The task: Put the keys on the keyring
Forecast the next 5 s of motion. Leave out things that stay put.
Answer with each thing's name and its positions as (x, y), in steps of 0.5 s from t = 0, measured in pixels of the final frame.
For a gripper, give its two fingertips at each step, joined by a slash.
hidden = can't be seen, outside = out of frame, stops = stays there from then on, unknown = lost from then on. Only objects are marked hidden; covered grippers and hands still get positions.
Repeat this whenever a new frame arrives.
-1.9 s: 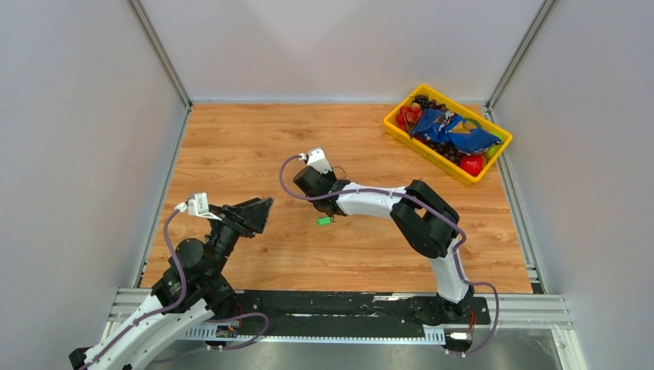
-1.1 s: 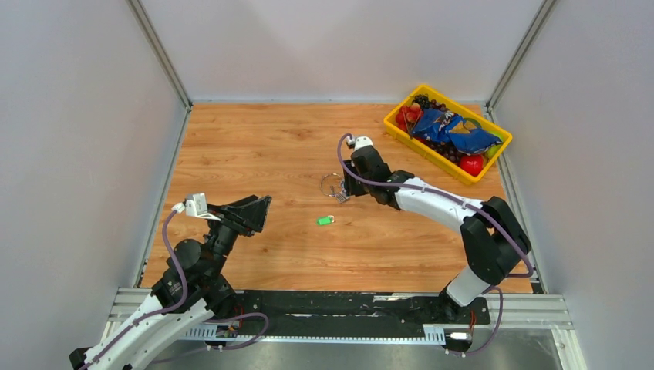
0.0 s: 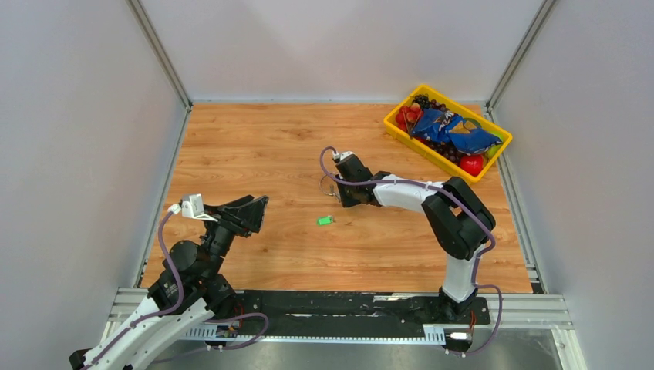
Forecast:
metal keyring with keys: (333, 186) (333, 186) (333, 186) (333, 186) (334, 191) (332, 200) (321, 198) (312, 197) (311, 209) (304, 218) (303, 218)
robot's left gripper: (251, 195)/(266, 195) (250, 195)/(265, 195) (249, 195)/(264, 195) (249, 195)/(264, 195) (249, 196)/(264, 196) (267, 190)/(284, 195) (290, 182)/(309, 197) (299, 185)/(317, 206) (301, 183)/(318, 207) (300, 182)/(318, 207) (304, 189)/(314, 204)
robot's right gripper: (343, 201)/(345, 200) (341, 199)/(350, 197) (339, 201)/(344, 200) (340, 199)/(342, 198) (342, 201)/(342, 201) (339, 194)/(339, 194) (334, 188)/(334, 188) (323, 193)/(323, 193) (318, 204)/(318, 204) (313, 211)/(313, 211) (310, 213)/(310, 213)

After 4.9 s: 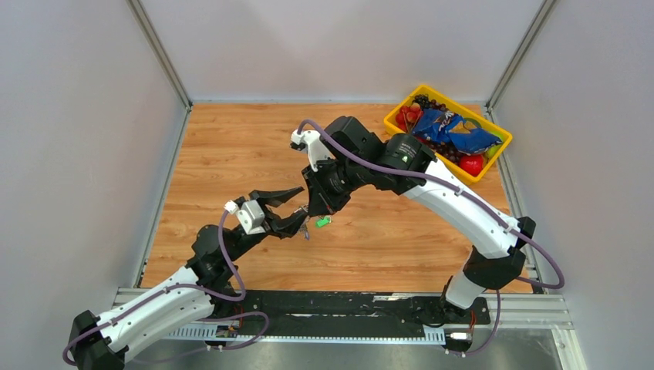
metal keyring with keys: (304, 219) (299, 217) (298, 220) (298, 210) (295, 213) (293, 214) (292, 215) (290, 214) (285, 210) (287, 215) (293, 223)
robot's left gripper: (303, 188)/(314, 204) (309, 203)/(309, 203) (309, 206)/(309, 206) (302, 194)/(302, 194) (298, 193)/(298, 193) (296, 194)/(296, 194) (294, 193)/(294, 193) (294, 193)/(294, 193) (292, 196)/(301, 207) (288, 198)/(297, 210) (289, 200)/(296, 209)
robot's right gripper: (311, 213)/(311, 213) (308, 212)/(308, 212) (295, 211)/(312, 196) (313, 205)/(326, 186) (297, 199)/(306, 184) (291, 193)/(297, 184) (288, 194)/(292, 188) (287, 192)/(287, 192) (287, 193)/(287, 193) (290, 198)/(290, 198) (293, 203)/(293, 203)

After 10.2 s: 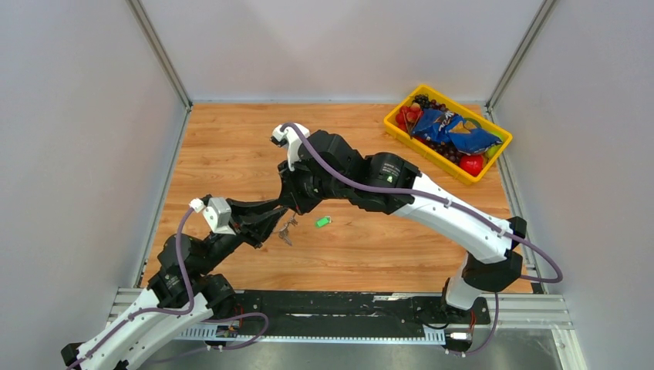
robot's left gripper: (282, 199)/(287, 206) (281, 198)/(286, 204) (280, 199)/(284, 203) (282, 201)/(282, 201) (280, 199)/(280, 199) stops
robot's right gripper: (281, 201)/(281, 201) (277, 197)/(277, 197) (277, 196)/(277, 196) (277, 196)/(277, 196) (276, 195)/(276, 195) (302, 183)/(316, 175) (333, 215)/(345, 210) (331, 223)/(342, 216) (333, 228)/(341, 220) (329, 226)/(334, 219) (331, 222)/(333, 220)

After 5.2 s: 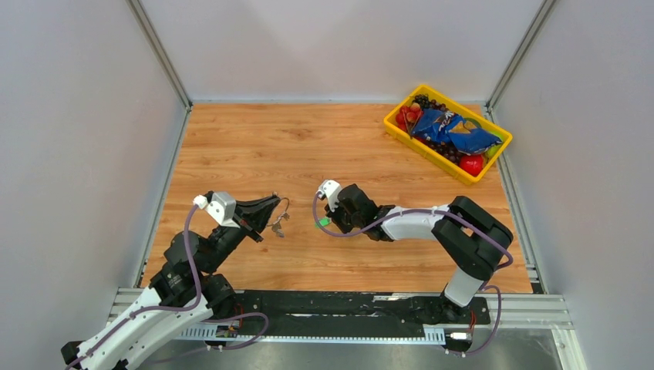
metal keyring with keys: (280, 215) (280, 215) (280, 215) (280, 215) (280, 215) (282, 216) (287, 220) (293, 225) (291, 231) (293, 236) (294, 238)
key with green tag: (325, 222) (324, 223) (323, 225) (323, 225) (320, 224) (315, 220) (312, 234) (304, 247) (298, 246) (294, 244) (292, 242)
robot's left gripper: (278, 196)/(278, 196) (278, 196)/(278, 196) (279, 196)/(279, 196) (279, 196)/(279, 196) (279, 197)/(279, 197) (279, 198)/(279, 198) (286, 202)/(286, 202) (292, 209)/(292, 209) (294, 218)/(294, 218) (293, 223)/(293, 223) (292, 225)/(292, 225)
robot's right gripper: (333, 221)/(333, 221) (331, 222)/(331, 222) (330, 227)/(333, 223) (329, 226)/(331, 223) (329, 227)/(329, 227) (322, 220)/(322, 220) (320, 233)/(320, 233) (303, 240)/(303, 240) (296, 239)/(296, 239) (293, 234)/(293, 234) (292, 233)/(292, 233)

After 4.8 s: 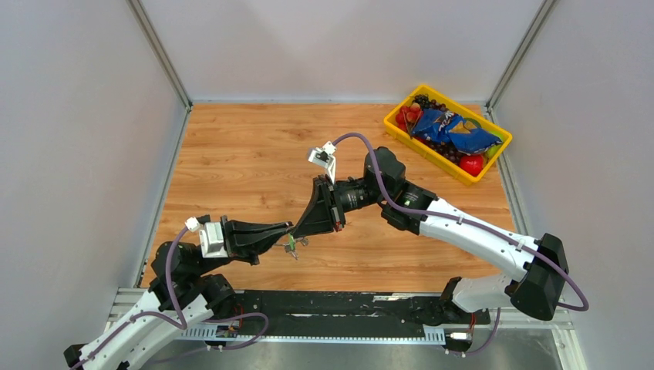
robot's right gripper: (292, 233)/(292, 233) (291, 232)/(291, 232) (290, 231)/(290, 231) (290, 230)/(290, 230) (289, 229)/(289, 229) (289, 230)/(289, 230) (287, 229)/(287, 229) (287, 228)/(287, 228) (284, 226)/(284, 226) (283, 223)/(283, 223) (285, 220)/(285, 220)

